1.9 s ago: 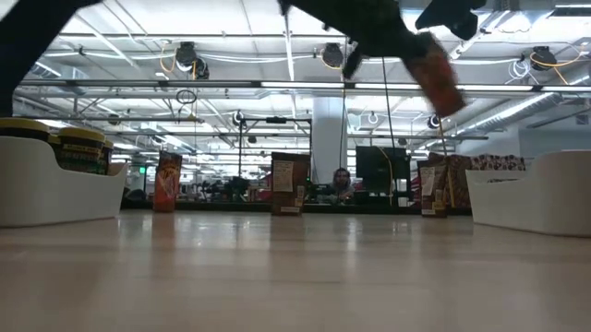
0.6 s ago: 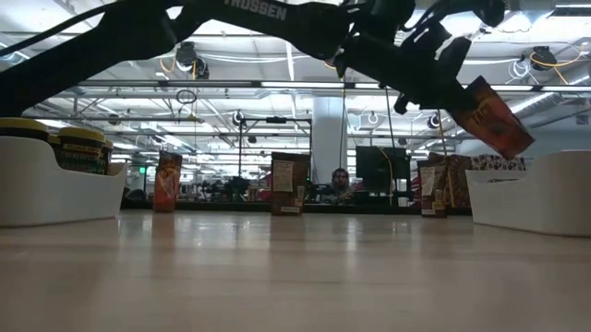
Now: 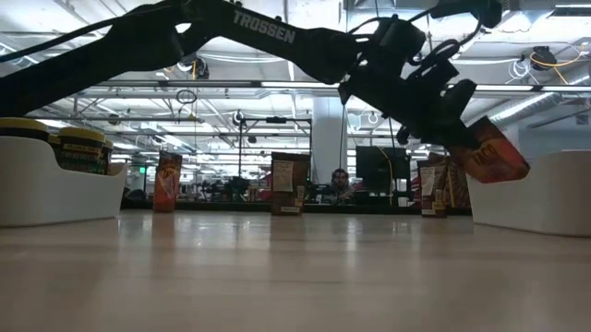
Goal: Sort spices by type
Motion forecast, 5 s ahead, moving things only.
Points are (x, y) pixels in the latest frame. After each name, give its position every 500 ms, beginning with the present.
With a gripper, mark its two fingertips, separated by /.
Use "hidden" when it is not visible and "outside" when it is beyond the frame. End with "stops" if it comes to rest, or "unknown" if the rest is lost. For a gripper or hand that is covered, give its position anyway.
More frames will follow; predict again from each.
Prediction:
orange taco seasoning pouch: (490, 156) (494, 148) (494, 178) (497, 177) stops
robot's left gripper: (480, 143)/(480, 143) (483, 136)/(483, 136) (482, 137)/(485, 136) (475, 137)/(488, 133) (428, 102)/(441, 95) (340, 101)/(347, 97) (311, 103)/(318, 98) (290, 104)/(298, 99) (286, 133)/(295, 129) (291, 149)/(299, 145) (285, 168)/(294, 166)
robot's right gripper: (431, 15)/(431, 15) (432, 16)/(432, 16) (432, 16)/(432, 16) (433, 18)/(433, 18) (434, 18)/(434, 18) (437, 14)/(437, 14) (435, 16)/(435, 16) (435, 16)/(435, 16) (422, 26)/(422, 26) (420, 32)/(420, 32) (420, 32)/(420, 32)

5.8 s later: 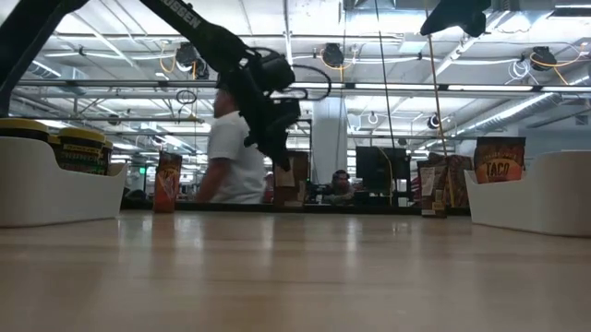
brown spice pouch with white label: (290, 181) (344, 117) (402, 62) (477, 47) (510, 90) (520, 136) (502, 155) (503, 162) (522, 178) stops
robot's left gripper: (287, 171)/(288, 171) (319, 120)/(319, 120) (386, 43)/(386, 43) (455, 26)/(455, 26) (509, 77)/(509, 77) (508, 128)/(508, 128) (495, 148)/(495, 148) (492, 150)/(496, 149) (483, 142)/(494, 138) (361, 89)/(364, 84) (230, 92)/(236, 90)
robot's right gripper: (420, 32)/(420, 32) (418, 29)/(418, 29) (415, 25)/(415, 25) (418, 28)/(418, 28) (434, 26)/(434, 26) (436, 25)/(436, 25) (435, 25)/(435, 25) (435, 25)/(435, 25) (435, 25)/(435, 25) (440, 21)/(440, 21) (440, 21)/(440, 21)

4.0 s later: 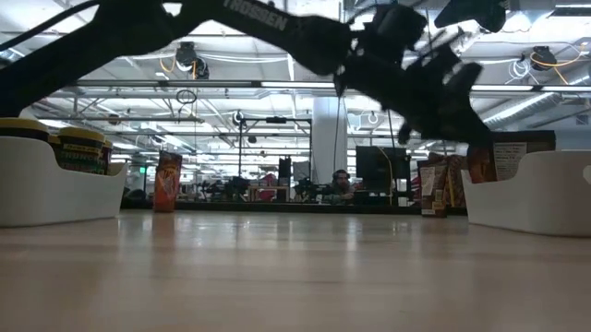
orange and brown spice pouch: (167, 182) (167, 182) (167, 182) (167, 182) (167, 182) (167, 182) (167, 182) (179, 169) (253, 116) (358, 68) (458, 37)
robot's left gripper: (483, 142)/(494, 138) (361, 89)/(364, 84) (230, 92)/(236, 90) (177, 124)/(186, 122) (169, 143)/(188, 141) (160, 169)/(179, 170) (162, 173)/(174, 175) (172, 168)/(172, 168) (229, 122)/(229, 122) (341, 40)/(341, 40) (433, 19)/(433, 19)
robot's right gripper: (435, 25)/(435, 25) (440, 21)/(440, 21) (440, 21)/(440, 21) (436, 22)/(436, 22) (426, 35)/(426, 35) (426, 37)/(426, 37) (426, 37)/(426, 37) (426, 37)/(426, 37) (425, 36)/(425, 36) (425, 37)/(425, 37) (431, 40)/(431, 40)

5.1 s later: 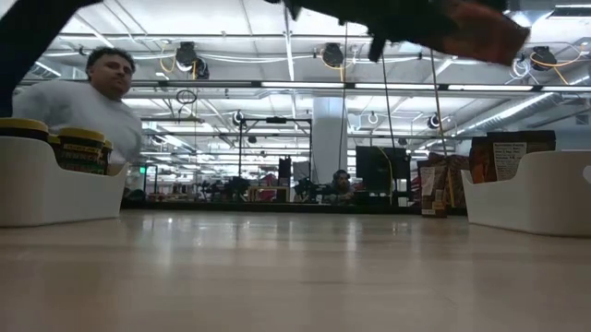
orange and brown spice pouch: (478, 30) (530, 58) (525, 103) (518, 141) (508, 148) (509, 148) (508, 150) (506, 164) (513, 174) (522, 175) (525, 176)
robot's left gripper: (451, 24)/(451, 24) (503, 48)/(504, 48) (511, 101)/(511, 101) (511, 128)/(511, 128) (501, 139)/(501, 139) (500, 139)/(500, 139) (500, 139)/(500, 139) (497, 140)/(500, 139) (496, 141)/(502, 138) (476, 137)/(500, 125) (442, 108)/(458, 95)

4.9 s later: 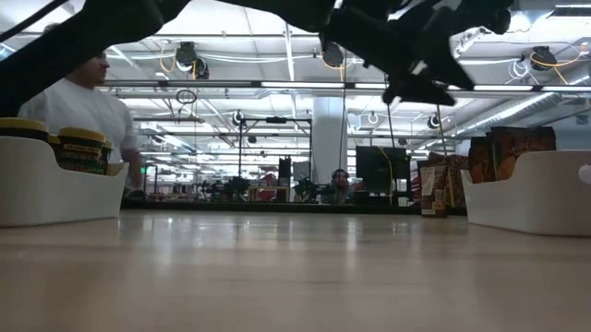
robot's left gripper: (458, 101)/(477, 85) (400, 122)/(411, 117) (387, 112)/(397, 103) (343, 91)/(348, 84) (310, 87)/(315, 79) (315, 85)/(320, 76) (316, 84)/(322, 75) (317, 83)/(323, 74) stops
robot's right gripper: (441, 35)/(441, 35) (444, 33)/(444, 33) (443, 63)/(443, 63) (434, 99)/(434, 99) (426, 120)/(431, 122) (420, 143)/(431, 145) (430, 177)/(443, 178) (427, 182)/(440, 183) stops

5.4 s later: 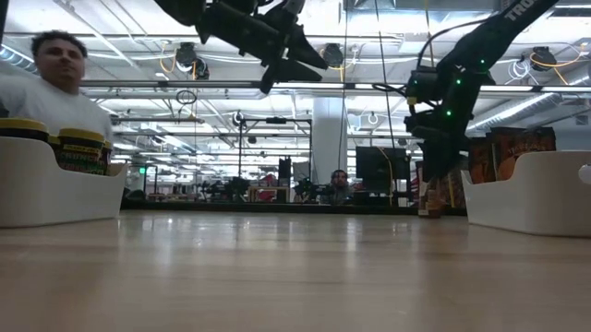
brown spice pouch with white label: (429, 189) (412, 186) (394, 184) (387, 174) (398, 179) (403, 178) stops
robot's left gripper: (322, 78)/(327, 67) (327, 72)/(332, 61) (328, 71)/(331, 58) (320, 77)/(322, 64) (321, 77)/(322, 63) (327, 72)/(328, 58) (379, 80)/(384, 66) (394, 126)/(411, 106) (383, 151)/(400, 137) (386, 162)/(401, 152) (390, 159)/(399, 153)
robot's right gripper: (423, 181)/(434, 182) (427, 182)/(427, 182) (404, 174)/(404, 174) (395, 161)/(395, 161) (400, 156)/(400, 159) (388, 78)/(385, 95) (430, 11)/(428, 31) (446, 0)/(443, 21) (445, 10)/(443, 28) (441, 7)/(440, 26) (441, 7)/(440, 26)

